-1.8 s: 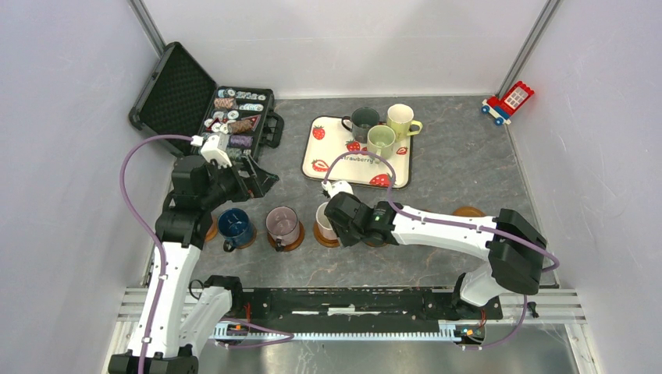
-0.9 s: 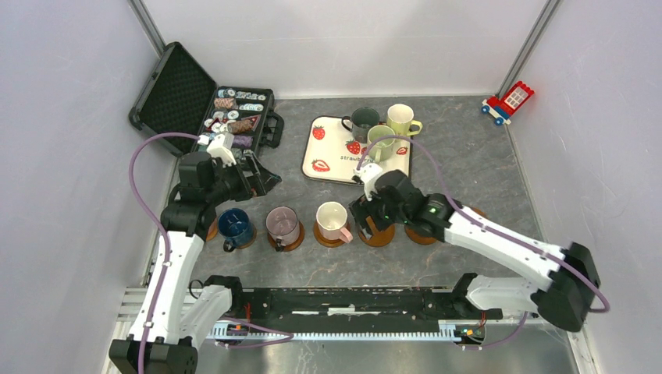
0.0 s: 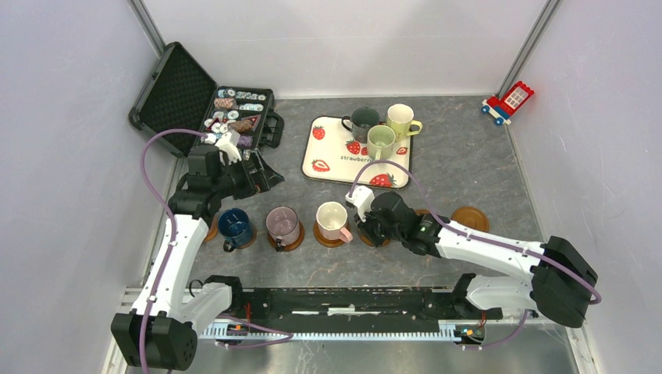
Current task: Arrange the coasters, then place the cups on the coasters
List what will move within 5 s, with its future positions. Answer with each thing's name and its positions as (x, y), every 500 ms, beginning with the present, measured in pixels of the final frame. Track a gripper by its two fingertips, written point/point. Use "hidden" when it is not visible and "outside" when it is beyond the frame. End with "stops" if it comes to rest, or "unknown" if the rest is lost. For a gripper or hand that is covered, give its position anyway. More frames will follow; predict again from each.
robot's left gripper: (260, 184)/(282, 177) (260, 184)/(282, 177) (260, 184)/(282, 177) (260, 183)/(282, 176) (261, 183)/(283, 177) (260, 175)/(283, 174) (258, 165)/(282, 166) stops
robot's right gripper: (359, 232)/(360, 231) (351, 241)/(351, 241) (345, 248)/(345, 248) (340, 248)/(340, 248) (343, 248)/(349, 240) (372, 195)/(390, 177) (391, 156)/(407, 141) (373, 156)/(392, 150) (377, 154)/(390, 153) (388, 155)/(389, 155) (396, 159)/(398, 159)

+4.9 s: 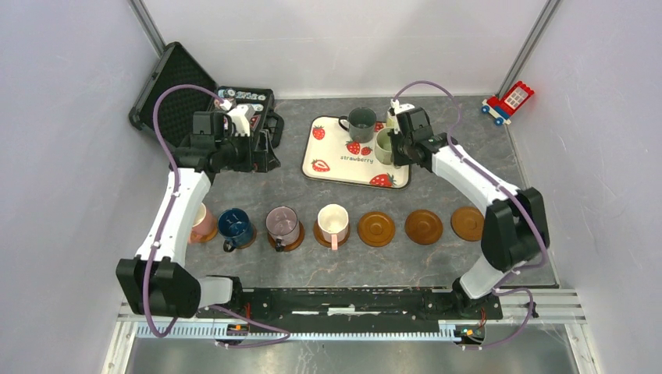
light green mug: (388, 147) (382, 175) (381, 204) (379, 217) (379, 220) stops
robot's left gripper: (254, 162)/(279, 163) (254, 166)/(279, 165) (256, 168)/(281, 165) (259, 172)/(282, 168) (259, 172)/(283, 168) (259, 173)/(283, 168) (259, 173)/(283, 168) (259, 173)/(283, 168) (264, 169)/(287, 168) (270, 156)/(291, 158) (268, 156)/(290, 157)
robot's right gripper: (395, 158)/(397, 158) (392, 191)/(393, 191) (391, 222)/(393, 221) (390, 231)/(392, 230) (385, 237)/(398, 230) (390, 221)/(405, 206) (398, 232)/(412, 217) (388, 243)/(405, 223) (387, 197)/(405, 174) (413, 120)/(429, 98) (410, 136)/(420, 115)

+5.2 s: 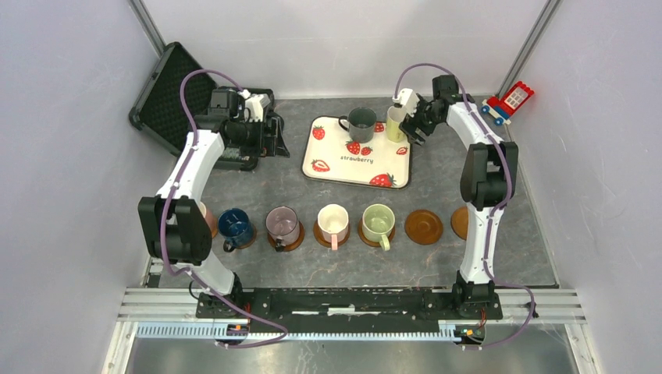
pale yellow mug: (400, 123) (400, 123) (409, 121) (444, 141) (442, 202) (434, 211) (432, 213) (431, 215) stops
robot's left gripper: (267, 154)/(289, 155) (266, 151)/(288, 152) (266, 153)/(288, 154) (267, 159)/(288, 161) (267, 164)/(288, 166) (267, 167)/(289, 167) stops
robot's right gripper: (409, 141)/(418, 121) (410, 131)/(413, 125) (418, 130)/(422, 127) (446, 160)/(451, 160) (444, 218)/(449, 218) (437, 226)/(442, 226) (434, 230)/(439, 229) (434, 230)/(438, 229) (434, 233)/(439, 232) (427, 238)/(440, 235) (418, 243)/(436, 238)

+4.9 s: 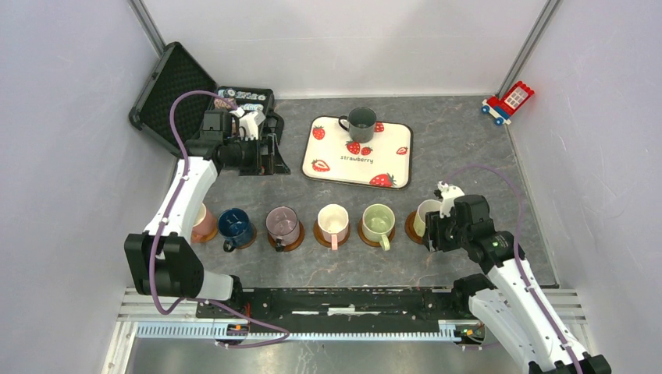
dark gray-green mug: (360, 124) (360, 124) (360, 124) (360, 124) (360, 124) (361, 125) (367, 129) (375, 134) (379, 135) stops
robot's left gripper: (268, 172)/(289, 171) (269, 174)/(290, 172) (272, 146)/(293, 150) (317, 114)/(328, 134) (332, 108)/(341, 129) (346, 115)/(353, 134) (353, 129)/(360, 143) (374, 142)/(385, 156) (360, 125)/(375, 133) (312, 108)/(331, 113) (306, 109)/(326, 113)
robot's right gripper: (421, 240)/(436, 237) (423, 237)/(450, 232) (412, 170)/(441, 156) (404, 142)/(426, 129) (411, 140)/(433, 131) (414, 139)/(436, 131) (414, 140)/(436, 133) (419, 141)/(444, 136) (394, 146)/(418, 138) (379, 148)/(401, 140) (385, 146)/(394, 143)

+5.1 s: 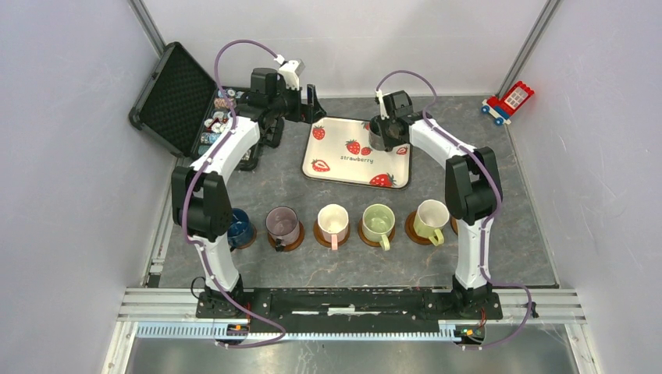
dark gray-green mug: (382, 134) (406, 136) (475, 157) (479, 202) (479, 215) stops
robot's left gripper: (306, 109)/(326, 113) (307, 111)/(327, 116) (307, 115)/(327, 121) (308, 129)/(326, 134) (307, 134)/(325, 141) (307, 133)/(325, 140) (306, 129)/(325, 137) (307, 129)/(325, 137) (305, 130)/(322, 140) (306, 155)/(318, 167) (298, 164)/(308, 176)
robot's right gripper: (388, 145)/(393, 143) (417, 141)/(421, 140) (480, 169)/(485, 168) (491, 217)/(495, 216) (487, 229)/(491, 227) (486, 226)/(490, 225) (482, 230)/(491, 227) (478, 240)/(491, 233) (478, 231)/(503, 217) (487, 196)/(516, 182) (484, 179)/(513, 167)

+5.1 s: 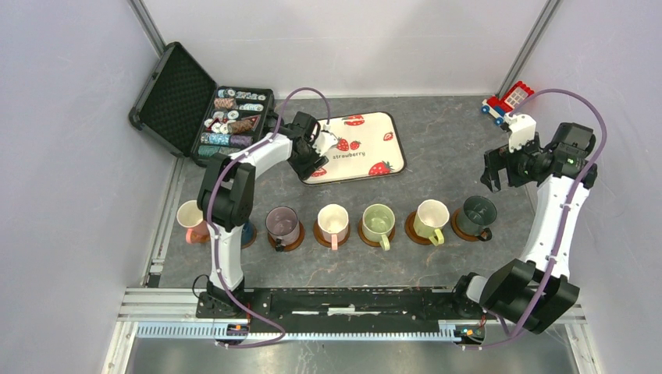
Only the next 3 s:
robot's left gripper: (298, 165)/(308, 178) (297, 155)/(312, 168) (286, 151)/(304, 156) (289, 161)/(302, 164) (297, 163)/(301, 164) (283, 154)/(305, 159) (250, 116)/(276, 120)
robot's right gripper: (482, 178)/(510, 165) (444, 155)/(468, 142) (393, 145)/(410, 137) (397, 152)/(405, 149) (400, 166)/(404, 165) (395, 165)/(417, 157) (428, 127)/(453, 114)

